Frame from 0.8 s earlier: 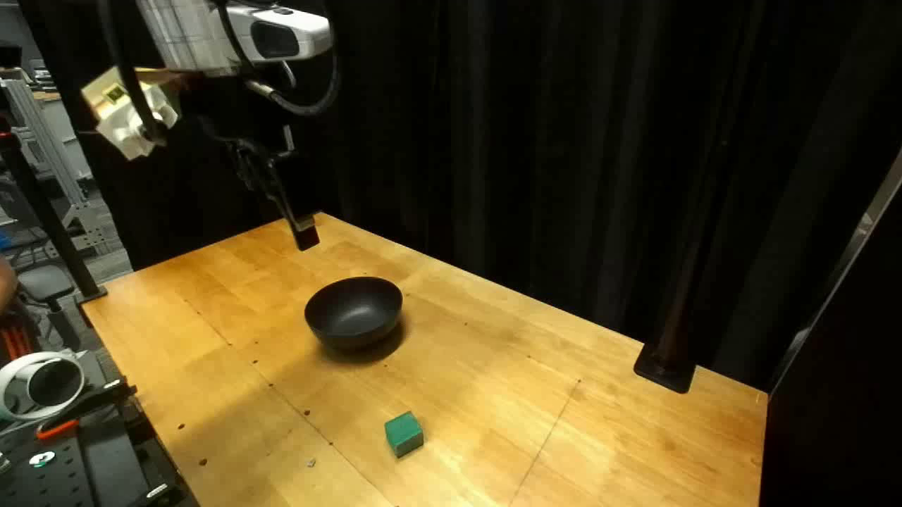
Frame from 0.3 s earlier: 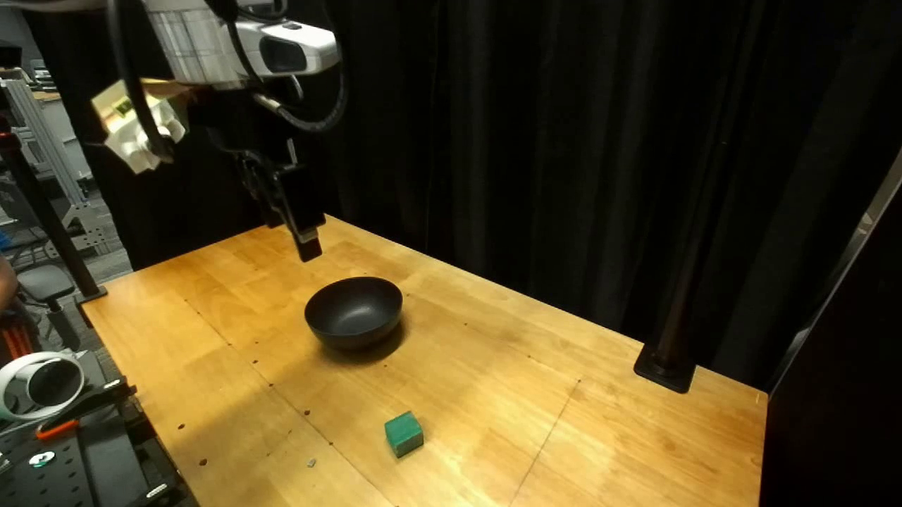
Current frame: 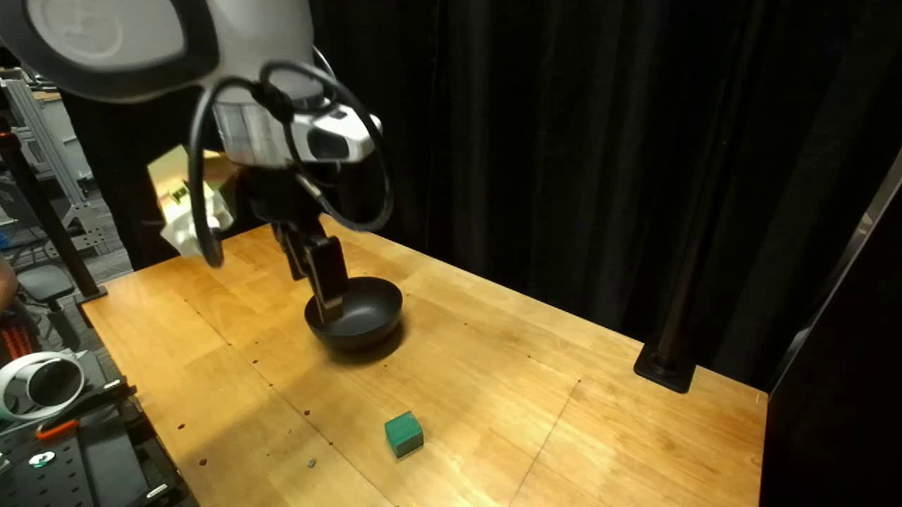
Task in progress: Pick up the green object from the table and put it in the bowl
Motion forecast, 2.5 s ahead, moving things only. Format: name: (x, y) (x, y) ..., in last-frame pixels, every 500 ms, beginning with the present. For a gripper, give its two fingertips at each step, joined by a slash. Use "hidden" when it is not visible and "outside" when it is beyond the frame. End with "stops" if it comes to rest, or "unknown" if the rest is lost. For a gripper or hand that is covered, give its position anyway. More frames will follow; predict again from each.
green block: (404, 434) (404, 434) (404, 434) (403, 438) (391, 389) hidden
gripper: (333, 320)/(304, 282) (378, 401)/(351, 354) (414, 438)/(385, 389) (416, 461)/(400, 429) (397, 425)/(386, 400) (365, 328)/(356, 307)

